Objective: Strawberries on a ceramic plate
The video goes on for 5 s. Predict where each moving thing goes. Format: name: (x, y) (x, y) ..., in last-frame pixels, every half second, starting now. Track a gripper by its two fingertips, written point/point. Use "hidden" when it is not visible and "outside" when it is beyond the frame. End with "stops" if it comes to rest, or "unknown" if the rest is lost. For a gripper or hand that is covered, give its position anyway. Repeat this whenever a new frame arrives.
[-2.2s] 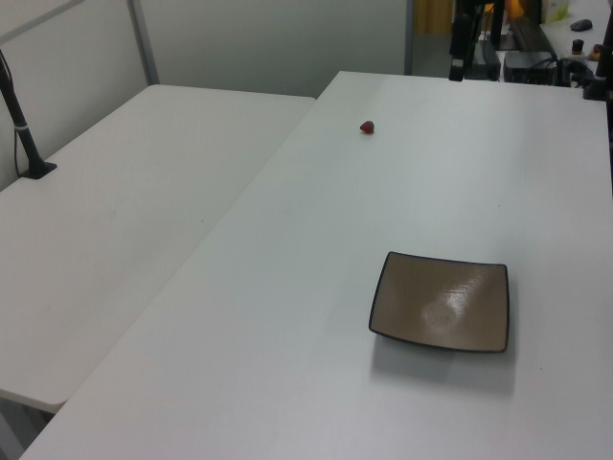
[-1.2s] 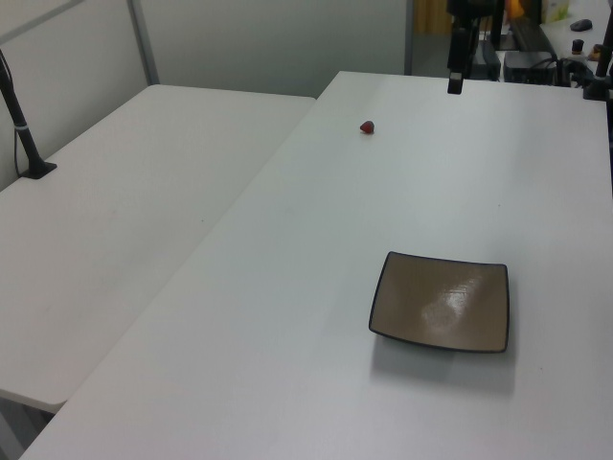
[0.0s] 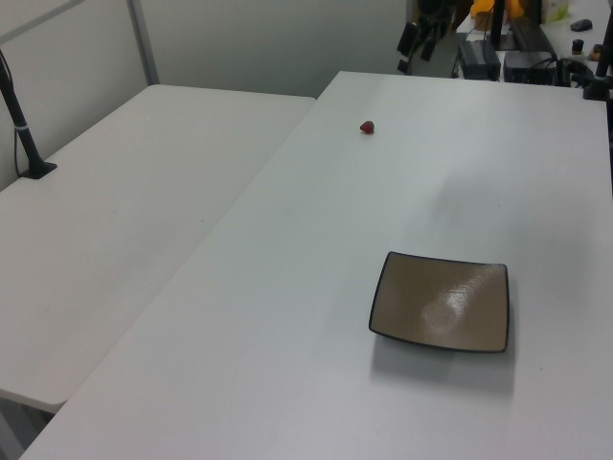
red strawberry: (367, 127) (367, 127) (367, 127) (367, 127) (367, 127) (367, 127) (366, 128) (365, 128) (365, 128) (360, 115) (355, 91)
gripper: (424, 61)/(404, 72) (415, 64)/(392, 75) (406, 84)/(383, 94) (387, 104)/(365, 115) (380, 116)/(358, 127) (375, 117)/(354, 128) (368, 123)/(357, 130) (366, 125)/(359, 129) (366, 125)/(359, 129) (364, 115)/(357, 119) (352, 89)/(346, 93)

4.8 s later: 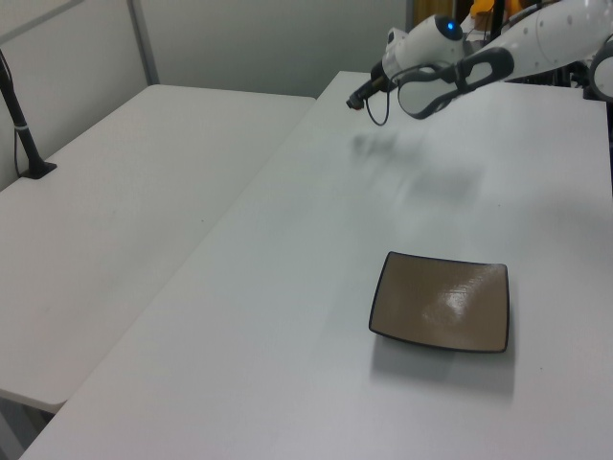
red strawberry: (356, 103) (355, 73) (377, 60) (420, 72) (454, 99) (458, 141) (434, 217) (438, 267) (438, 295) (431, 305) (433, 305)
gripper: (358, 101)/(351, 105) (353, 71)/(347, 75) (375, 58)/(369, 62) (419, 62)/(416, 66) (447, 101)/(447, 105) (451, 144)/(453, 150) (430, 215)/(430, 222) (431, 275)/(429, 285) (436, 290)/(434, 301) (431, 276)/(423, 305) (420, 220)/(409, 250)

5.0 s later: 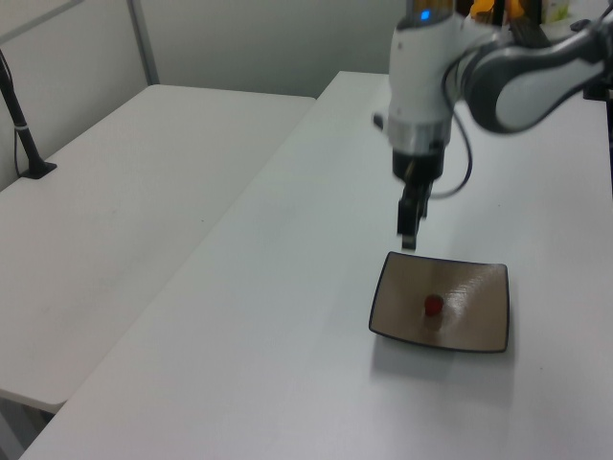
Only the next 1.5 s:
gripper: (420, 220)/(409, 250) (455, 119)/(436, 143) (463, 78)/(448, 93) (456, 78)/(452, 95)

